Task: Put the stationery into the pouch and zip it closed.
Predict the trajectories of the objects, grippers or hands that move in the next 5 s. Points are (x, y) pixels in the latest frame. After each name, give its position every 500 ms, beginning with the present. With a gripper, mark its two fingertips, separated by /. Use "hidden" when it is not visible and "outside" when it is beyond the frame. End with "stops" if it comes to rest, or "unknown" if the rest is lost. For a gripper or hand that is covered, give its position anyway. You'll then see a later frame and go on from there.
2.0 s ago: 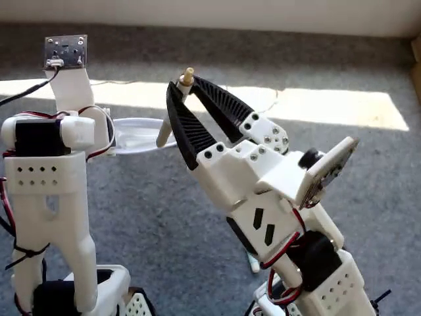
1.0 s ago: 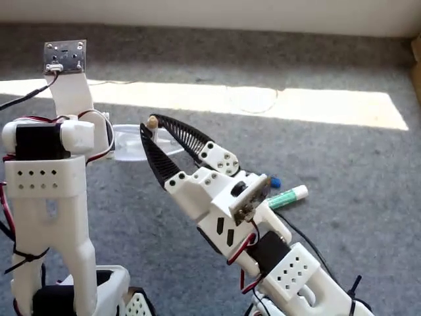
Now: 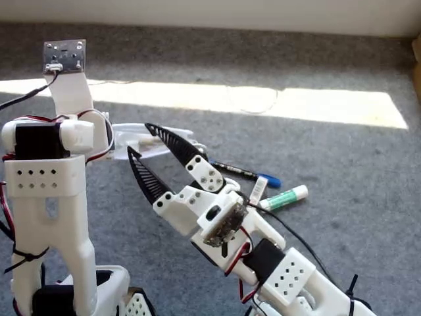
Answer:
lilac eraser: (257, 193) hidden hidden hidden (257, 193) (256, 193) (255, 194) (255, 194) hidden (239, 152) (220, 142)
right gripper: (128, 147)/(145, 124) (205, 121)/(227, 108) (231, 155)/(251, 147) (244, 178)/(266, 174) (245, 190)/(268, 188) (247, 189)/(266, 188) (248, 187)/(264, 189) (250, 186)/(262, 189) (248, 172)/(261, 174) (234, 156)/(248, 158) (208, 141)/(225, 141)

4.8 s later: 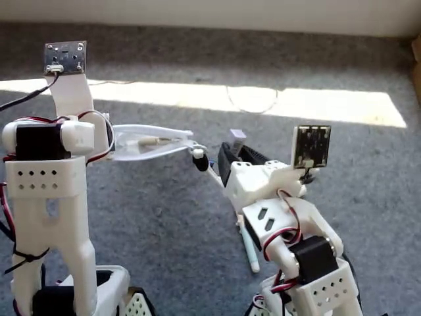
lilac eraser: (236, 145) (195, 139) (163, 134) (154, 133) (145, 134) (135, 137) (131, 139) (133, 140) stops
right gripper: (224, 144)/(241, 145) (184, 138)/(201, 134) (151, 136)/(170, 128) (143, 135)/(162, 126) (139, 134)/(158, 122) (140, 133)/(162, 116) (159, 134)/(182, 116) (206, 137)/(227, 126) (251, 142)/(271, 138) (265, 152)/(285, 153) (270, 167)/(290, 173)

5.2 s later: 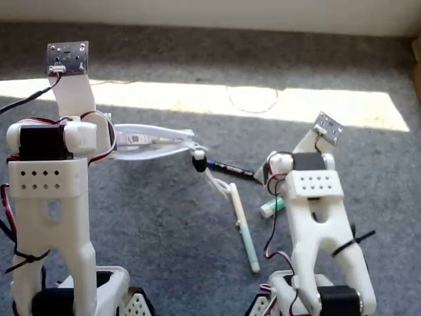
green and white glue stick: (284, 199) (284, 199) (283, 199) (282, 196) (283, 183) (284, 170) (251, 167) (221, 159) (198, 142) (174, 125) (155, 121)
right gripper: (272, 174)/(291, 182) (284, 181)/(301, 194) (287, 185)/(300, 198) (289, 183)/(298, 193) (289, 167)/(299, 177) (289, 152)/(301, 161) (250, 143)/(266, 149) (216, 132)/(235, 135) (191, 118)/(212, 117) (165, 103)/(189, 99) (144, 106)/(167, 98)

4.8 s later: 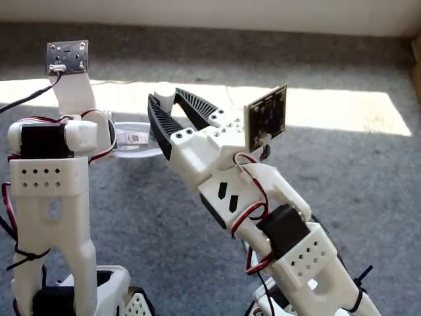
green and white glue stick: (160, 115) (149, 131) (146, 138) (149, 140) stops
right gripper: (150, 95)/(175, 89) (135, 123)/(155, 111) (133, 136)/(153, 119) (139, 140)/(162, 116) (185, 132)/(212, 113) (230, 149)/(256, 140) (228, 177)/(252, 169) (226, 198)/(249, 191) (229, 204)/(246, 199) (233, 204)/(244, 201) (237, 194)/(247, 192)

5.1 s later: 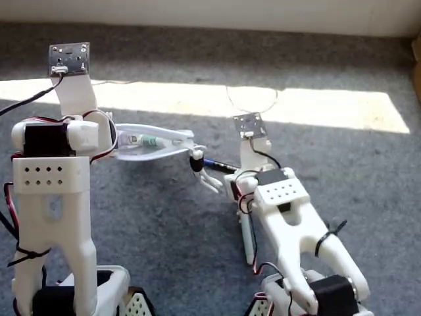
pastel pink and blue pen: (245, 219) (243, 194) (246, 172) (230, 155) (212, 142) (194, 136) (175, 129) (156, 134) (142, 150) (144, 151) (148, 145)
right gripper: (237, 192)/(247, 190) (236, 164)/(248, 162) (243, 145)/(257, 144) (234, 141)/(247, 134) (220, 134)/(233, 126) (199, 125)/(214, 117) (178, 116)/(194, 108) (156, 125)/(171, 116) (145, 151)/(156, 141) (147, 159)/(164, 144) (161, 156)/(188, 134)

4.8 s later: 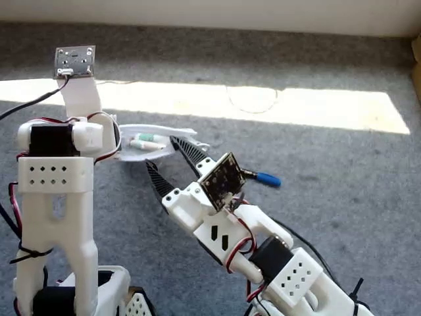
black marker with blue cap: (243, 173) hidden (243, 173) (243, 173) (243, 173) (243, 173) (243, 173) (243, 178) (243, 174) (244, 170) (250, 167)
right gripper: (147, 160)/(171, 136) (183, 149)/(213, 131) (224, 143)/(257, 130) (247, 143)/(278, 137) (243, 159)/(271, 149) (241, 172)/(266, 160) (244, 175)/(265, 162) (248, 175)/(266, 163) (243, 176)/(261, 162) (242, 178)/(254, 168) (249, 174)/(257, 168)

